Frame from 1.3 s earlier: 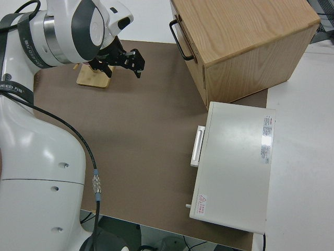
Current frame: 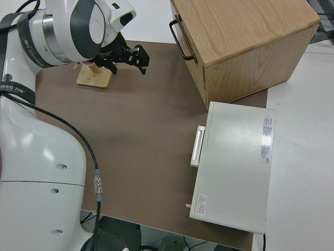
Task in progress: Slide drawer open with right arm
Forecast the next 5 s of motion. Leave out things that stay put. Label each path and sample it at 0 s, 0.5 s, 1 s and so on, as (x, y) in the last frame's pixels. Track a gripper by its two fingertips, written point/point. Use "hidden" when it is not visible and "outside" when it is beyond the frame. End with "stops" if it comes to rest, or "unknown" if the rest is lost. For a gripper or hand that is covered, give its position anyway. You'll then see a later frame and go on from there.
wooden drawer with black handle: (223, 29) (223, 29) (223, 29) (223, 29) (223, 29) (223, 29) (223, 29) (223, 30) (212, 34) (186, 44) (165, 52)
robot's right gripper: (144, 73)/(117, 73) (154, 62)/(130, 67) (147, 47)/(131, 61) (155, 30)/(146, 48) (161, 29)/(160, 48) (167, 27)/(170, 46) (177, 27)/(181, 44) (182, 33)/(183, 37) (177, 35)/(178, 38) (144, 48)/(145, 51) (119, 57)/(121, 60)

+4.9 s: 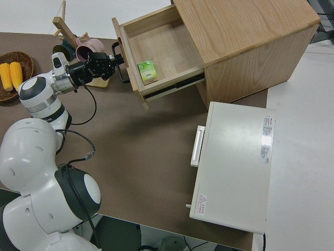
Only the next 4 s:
wooden drawer with black handle: (167, 51) (161, 54) (158, 55) stops
small green packet: (148, 72) (141, 74) (138, 76) (138, 77) stops
robot's right gripper: (124, 56)/(125, 59) (114, 59)/(116, 62) (109, 61)/(111, 63) (104, 57)/(109, 64) (97, 53)/(107, 68) (90, 62)/(95, 76) (78, 71)/(73, 83) (90, 75)/(73, 81) (128, 71)/(102, 71)

